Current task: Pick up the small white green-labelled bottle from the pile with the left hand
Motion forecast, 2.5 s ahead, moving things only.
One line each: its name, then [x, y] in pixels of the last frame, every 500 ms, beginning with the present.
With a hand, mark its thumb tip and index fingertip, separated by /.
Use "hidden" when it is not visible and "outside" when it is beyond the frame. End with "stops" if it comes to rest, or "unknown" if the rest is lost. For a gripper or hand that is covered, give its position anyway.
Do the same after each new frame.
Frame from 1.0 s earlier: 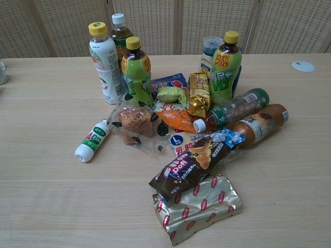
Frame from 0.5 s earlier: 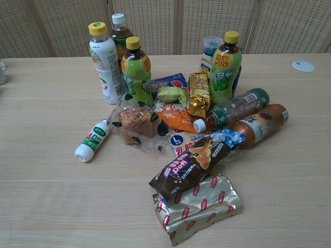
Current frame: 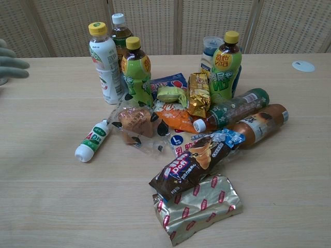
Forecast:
small white green-labelled bottle: [93, 141] [93, 141] [93, 141] [93, 141] [75, 143] [70, 123]
five-fingered robot hand: [0, 96]/[28, 74] [24, 138]/[85, 119] [43, 148]/[103, 137] [59, 154]/[116, 146] [60, 154]/[84, 148] [52, 134]/[79, 126]

